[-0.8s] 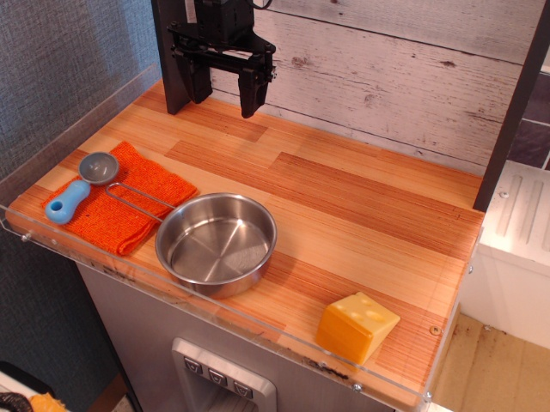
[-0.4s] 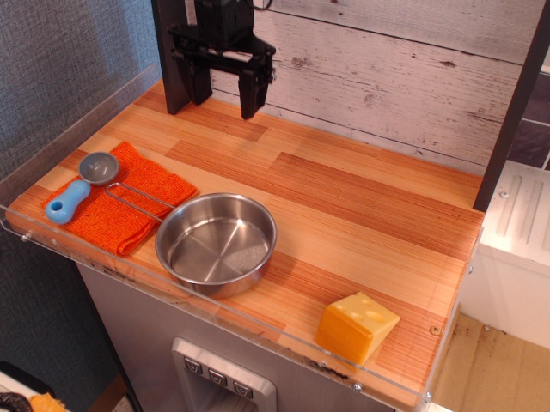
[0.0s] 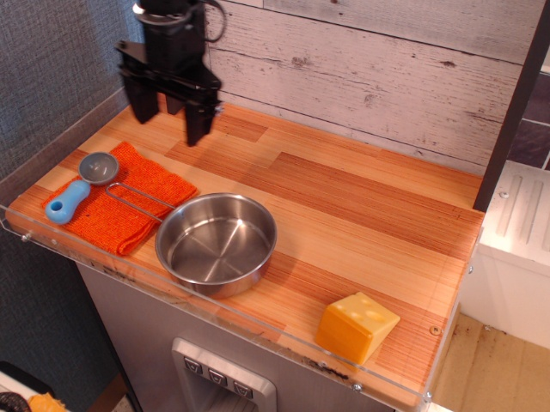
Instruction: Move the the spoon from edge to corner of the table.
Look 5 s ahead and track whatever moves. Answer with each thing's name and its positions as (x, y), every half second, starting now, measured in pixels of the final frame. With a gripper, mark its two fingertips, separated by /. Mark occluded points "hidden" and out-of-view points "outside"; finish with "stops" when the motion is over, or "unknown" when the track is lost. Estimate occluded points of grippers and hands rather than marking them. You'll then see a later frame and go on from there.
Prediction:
orange cloth: (120, 198) (120, 198) (120, 198) (120, 199) (118, 201) (118, 201) (119, 202) (122, 201) (128, 199) (133, 196) (136, 194)
black robot gripper: (146, 119)/(195, 142) (95, 141)/(146, 164) (62, 166)/(115, 184) (52, 173)/(103, 189) (63, 185)/(101, 196) (69, 188)/(93, 196) (64, 185)/(110, 196) (66, 182)/(115, 195) (69, 172)/(121, 186) (70, 161)/(123, 176) (67, 149)/(123, 163)

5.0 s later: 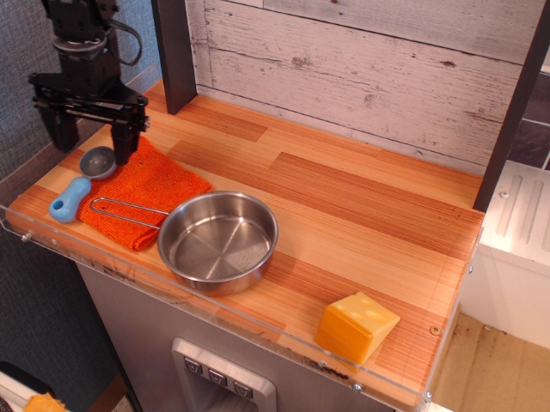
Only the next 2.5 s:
gray spoon with blue handle: (83, 183) (83, 183) (83, 183) (82, 169) (131, 154) (255, 139)
black robot gripper: (67, 149)/(123, 163) (65, 157)/(121, 170) (62, 168)/(116, 180) (65, 157)/(112, 164) (116, 143)/(158, 148) (239, 126)/(281, 135)

